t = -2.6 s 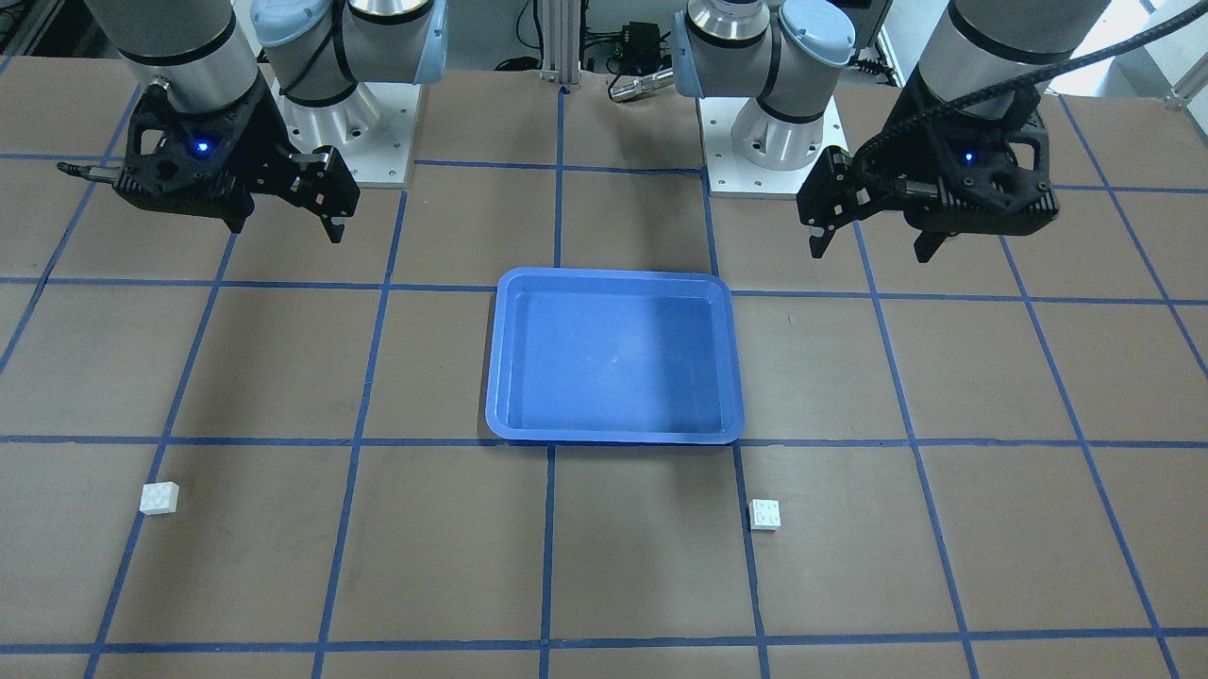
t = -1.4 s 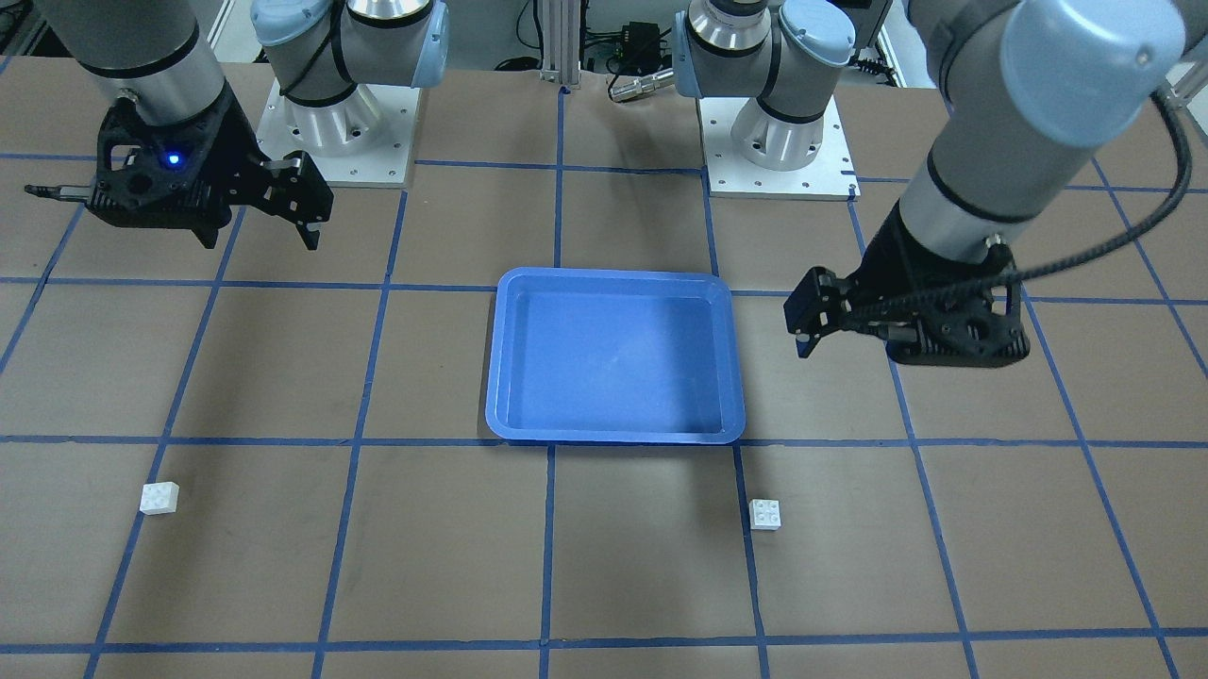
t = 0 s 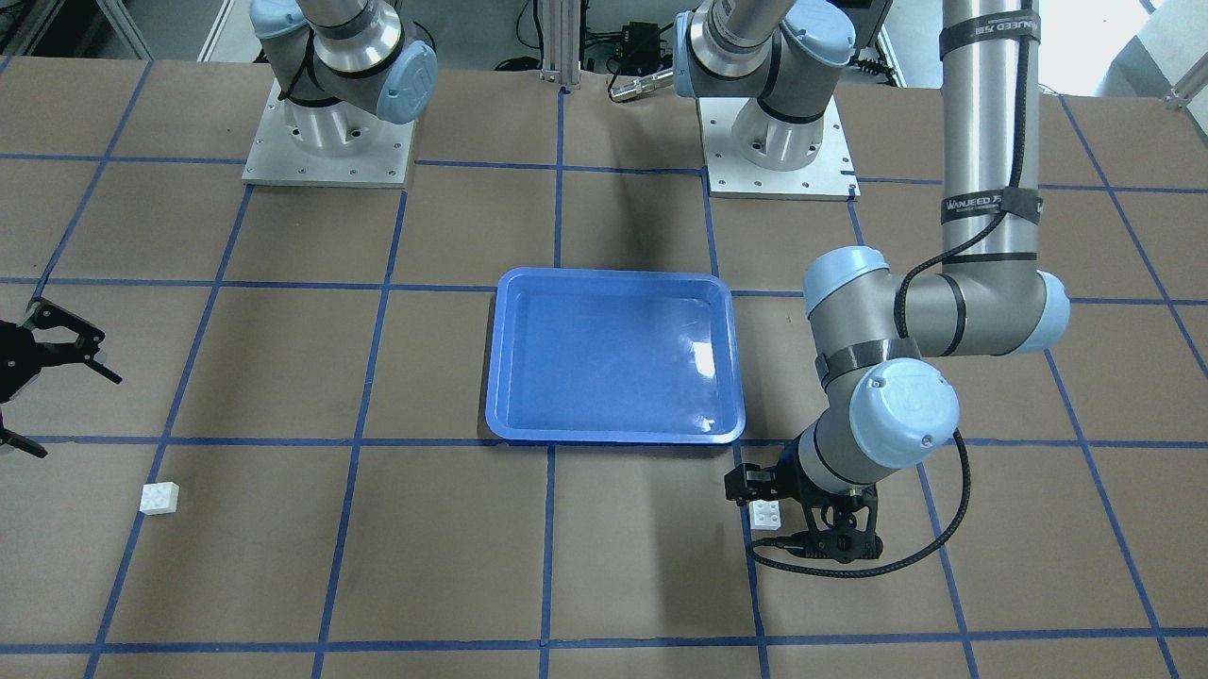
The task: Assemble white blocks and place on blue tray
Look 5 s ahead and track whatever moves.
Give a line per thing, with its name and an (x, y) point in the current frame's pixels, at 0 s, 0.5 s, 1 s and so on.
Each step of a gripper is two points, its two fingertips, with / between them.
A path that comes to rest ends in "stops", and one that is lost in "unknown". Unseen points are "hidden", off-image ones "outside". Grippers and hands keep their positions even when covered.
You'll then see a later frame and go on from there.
white block: (160, 498) (160, 498) (160, 498) (160, 498) (160, 498) (160, 498) (160, 498) (160, 498) (176, 491) (193, 484) (222, 473)
white block: (764, 513) (766, 514) (768, 515) (772, 512) (760, 492) (729, 448) hidden hidden hidden hidden hidden
robot's left gripper: (811, 498)/(742, 498) (801, 506)/(738, 506) (785, 509)/(750, 509) (784, 513)/(758, 513) (776, 489)/(749, 488) (736, 434)/(708, 433) (692, 382)/(666, 382) (658, 357)/(634, 356) (641, 352)/(617, 351) (636, 338)/(613, 337) (629, 335)/(606, 334)
robot's right gripper: (116, 384)/(47, 451) (123, 396)/(72, 470) (113, 403)/(76, 476) (111, 432)/(77, 505) (116, 457)/(91, 527) (136, 462)/(119, 531) (152, 463)/(138, 533) (158, 467)/(143, 530) (158, 487)/(152, 514) (162, 482)/(154, 511) (228, 456)/(219, 485)

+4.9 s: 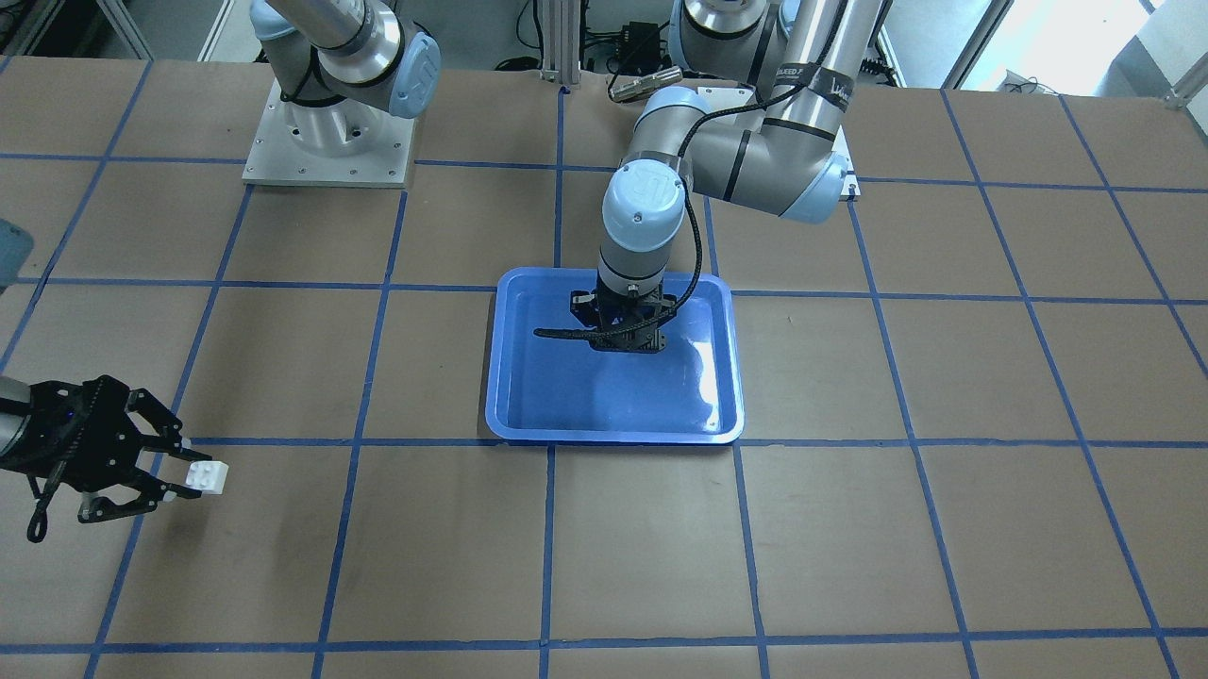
white block: (208, 477) (298, 452) (387, 426) (450, 401) (505, 379) (524, 367) (545, 356) (568, 347) (576, 347) (580, 344) (585, 341)
robot's left gripper: (629, 334)/(606, 334) (642, 334)/(594, 332) (660, 340)/(606, 338) (681, 339)/(623, 336) (679, 328)/(640, 326) (656, 323)/(655, 323) (643, 325)/(643, 325) stops
robot's right gripper: (213, 461)/(204, 491) (306, 424)/(299, 453) (388, 414)/(382, 441) (462, 384)/(456, 409) (508, 368)/(503, 392) (534, 353)/(529, 376) (549, 341)/(546, 363) (566, 338)/(564, 359) (574, 338)/(572, 360) (584, 333)/(583, 355) (586, 330)/(584, 351)

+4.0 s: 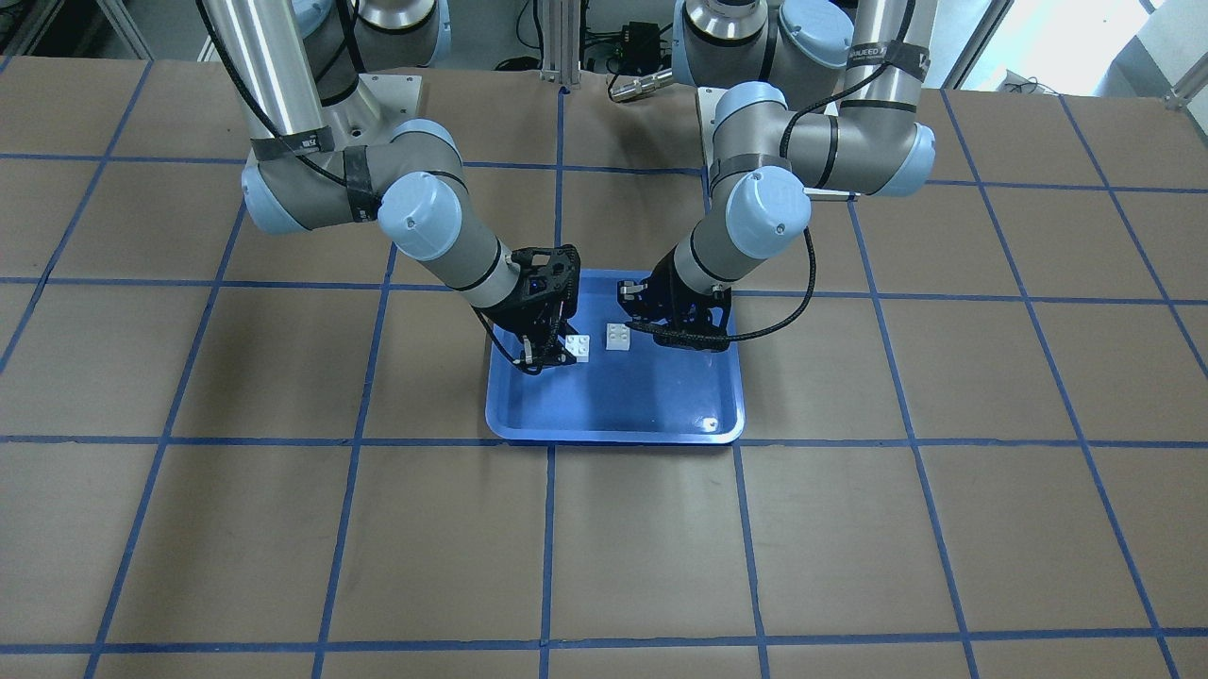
robot's right gripper: (574, 338)/(572, 360) (583, 334)/(582, 355) (586, 331)/(585, 352) (585, 328)/(584, 349) (586, 328)/(585, 349) (587, 328)/(585, 349) (587, 328)/(586, 349) (588, 328)/(586, 349) (591, 314)/(589, 354) stops

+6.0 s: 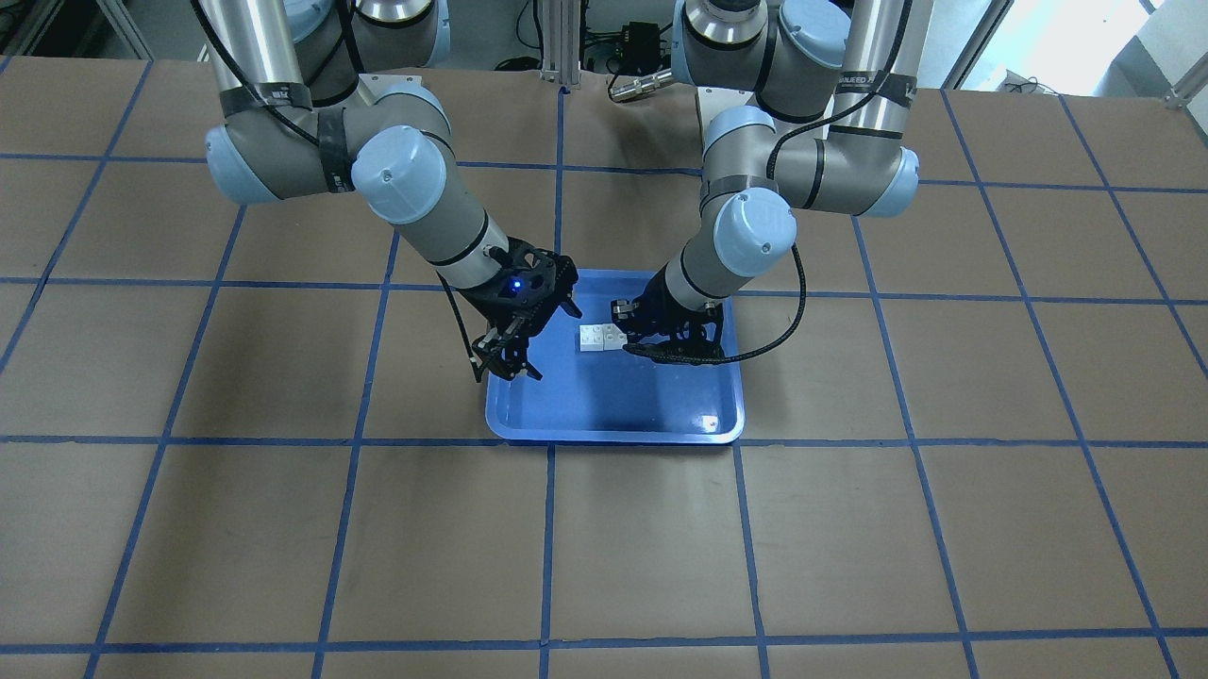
robot's left gripper: (630, 337)/(630, 337) (629, 337)/(629, 337) (629, 337)/(629, 337) (629, 337)/(629, 337) (628, 337)/(628, 337) (630, 340)/(629, 340) (648, 352)/(647, 352) (696, 347)/(696, 347) (750, 312)/(750, 312) (791, 270)/(791, 270) (855, 269)/(816, 267)
robot's right gripper: (571, 318)/(531, 375) (489, 327)/(426, 380) (406, 342)/(321, 364) (378, 321)/(289, 317) (364, 279)/(275, 265) (358, 258)/(270, 243) (343, 250)/(255, 233) (335, 242)/(245, 224) (334, 239)/(244, 221) stops

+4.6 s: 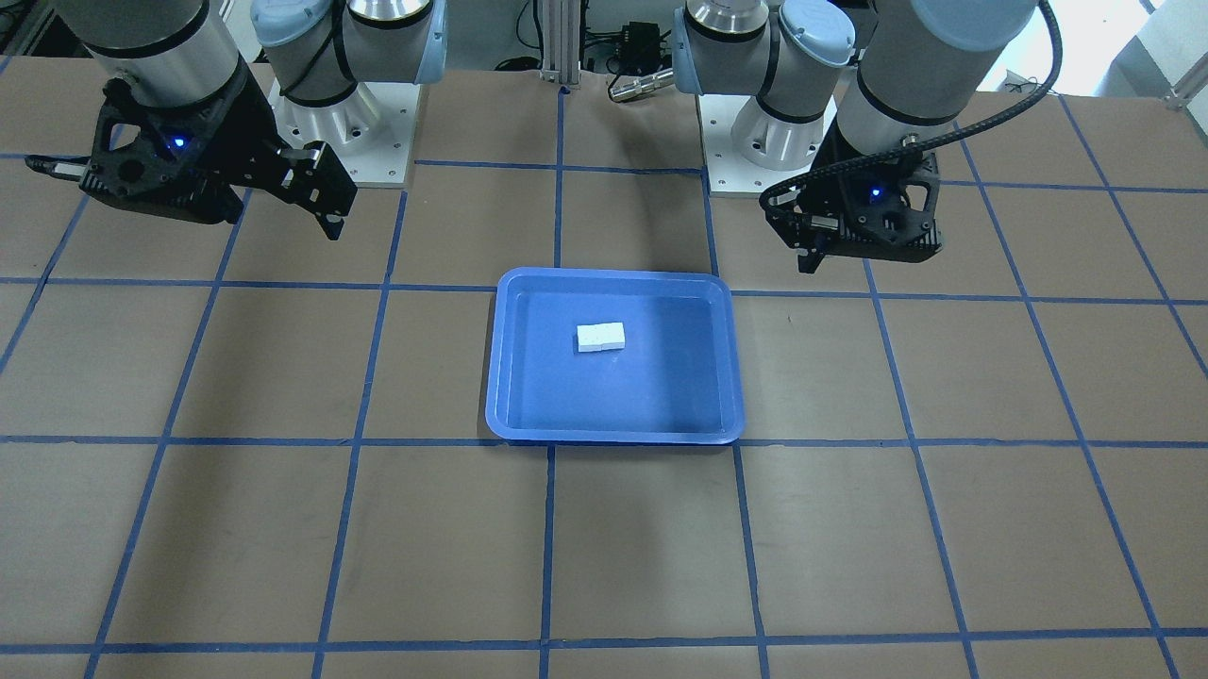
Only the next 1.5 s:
robot's left gripper: (803, 267)/(802, 267) (878, 265)/(811, 261) (896, 251)/(801, 244) (900, 242)/(805, 235)

